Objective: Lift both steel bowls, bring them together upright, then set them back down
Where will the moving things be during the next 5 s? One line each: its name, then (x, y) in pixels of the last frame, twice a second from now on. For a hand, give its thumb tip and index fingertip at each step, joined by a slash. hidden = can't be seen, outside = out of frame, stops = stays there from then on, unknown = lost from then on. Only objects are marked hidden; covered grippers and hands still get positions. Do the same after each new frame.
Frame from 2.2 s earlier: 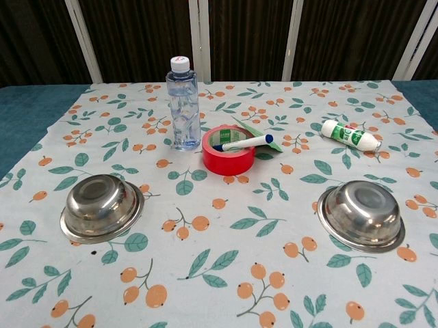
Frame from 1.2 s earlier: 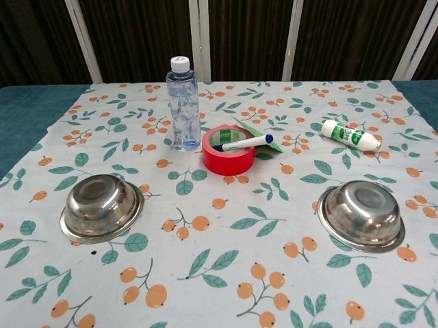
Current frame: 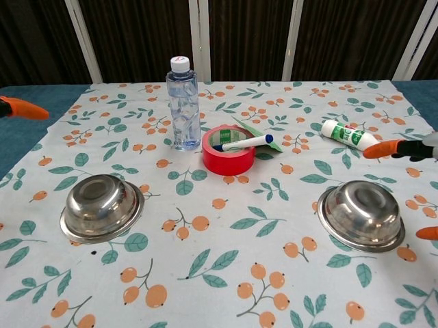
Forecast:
steel bowl: (361, 217) (361, 217) (361, 217) (361, 219) (362, 222) (361, 223) (360, 204) (362, 169) (371, 161) (378, 157) (382, 157)
left robot hand: (0, 202)/(48, 115) (58, 215)/(104, 133) (58, 204)/(104, 120) (52, 195)/(97, 109) (45, 186)/(89, 98) (43, 181)/(86, 92) (44, 184)/(87, 95) (59, 206)/(104, 123) (90, 237)/(133, 164) (90, 234)/(130, 162) (91, 235)/(129, 168)
right robot hand: (417, 234)/(364, 153) (372, 221)/(334, 148) (369, 233)/(335, 168) (365, 242)/(334, 182) (364, 244)/(336, 186) (363, 245)/(335, 188) (362, 225)/(335, 168) (365, 191)/(340, 132) (374, 182)/(348, 125) (381, 177)/(356, 121) (384, 177)/(360, 122)

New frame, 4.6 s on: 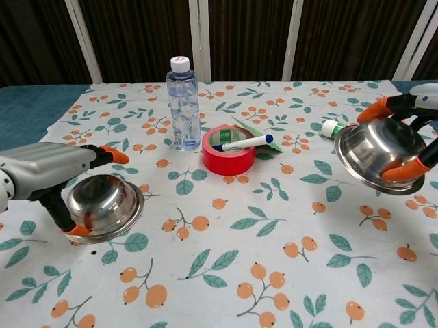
steel bowl: (102, 208) (99, 208) (98, 207) (97, 201) (101, 176) (99, 127) (94, 76) (107, 45) (127, 39) (139, 38) (157, 39)
steel bowl: (380, 156) (382, 158) (384, 158) (386, 154) (382, 141) (371, 98) (357, 48) (333, 45) (292, 33) (258, 32) (227, 38)
left robot hand: (88, 232)/(128, 160) (91, 236)/(129, 171) (94, 238)/(129, 179) (95, 231)/(127, 175) (99, 205)/(130, 144) (97, 158)/(124, 86) (96, 114)/(114, 27) (117, 85)/(122, 0) (141, 76)/(141, 0) (158, 78)/(155, 0) (183, 75)/(174, 0)
right robot hand: (382, 176)/(358, 120) (384, 177)/(360, 122) (386, 177)/(362, 122) (388, 174)/(364, 118) (384, 159)/(363, 104) (377, 104)/(359, 54) (369, 39)/(354, 0) (346, 36)/(334, 0) (294, 16)/(291, 0) (253, 13)/(253, 0) (218, 22)/(227, 0)

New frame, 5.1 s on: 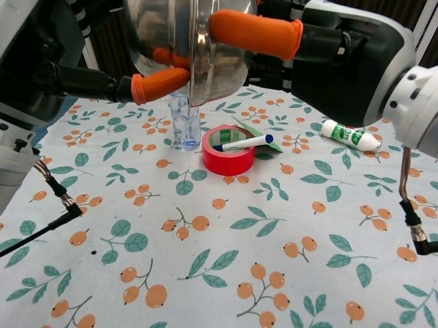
steel bowl: (161, 40) (116, 38) (96, 41) (125, 46) (153, 49) (139, 48) (109, 49) (151, 62) (167, 65) (115, 56) (99, 98)
steel bowl: (220, 40) (272, 27) (300, 23) (270, 36) (228, 57) (232, 56) (271, 26) (246, 46) (237, 56) (276, 63) (324, 106)
left robot hand: (189, 74)/(178, 0) (138, 80)/(134, 0) (112, 90)/(114, 0) (144, 96)/(144, 0) (179, 97)/(171, 0) (168, 102)/(157, 0) (129, 104)/(130, 0) (170, 122)/(174, 0) (189, 124)/(190, 0) (131, 113)/(137, 0) (100, 140)/(125, 52)
right robot hand: (211, 25)/(222, 0) (275, 10)/(275, 0) (314, 6)/(305, 0) (278, 19)/(276, 0) (222, 53)/(232, 8) (229, 53)/(236, 7) (281, 4)/(277, 0) (250, 31)/(252, 0) (231, 51)/(243, 0) (283, 68)/(277, 10) (337, 129)/(303, 59)

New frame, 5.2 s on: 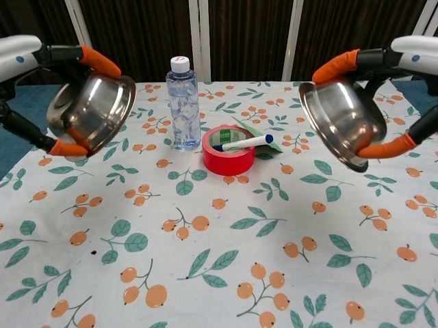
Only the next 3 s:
steel bowl: (92, 114) (76, 162) (79, 188) (92, 199) (98, 209) (102, 217) (103, 219)
steel bowl: (344, 124) (345, 175) (349, 193) (366, 199) (367, 214) (365, 221) (365, 221)
left robot hand: (87, 151)/(120, 73) (66, 194)/(108, 129) (69, 219)/(113, 158) (82, 229)/(125, 167) (85, 233)/(132, 162) (78, 228)/(129, 150) outside
right robot hand: (359, 153)/(313, 79) (369, 204)/(309, 139) (372, 219)/(314, 162) (389, 224)/(330, 171) (393, 235)/(334, 181) (400, 240)/(337, 179) (425, 197)/(371, 128)

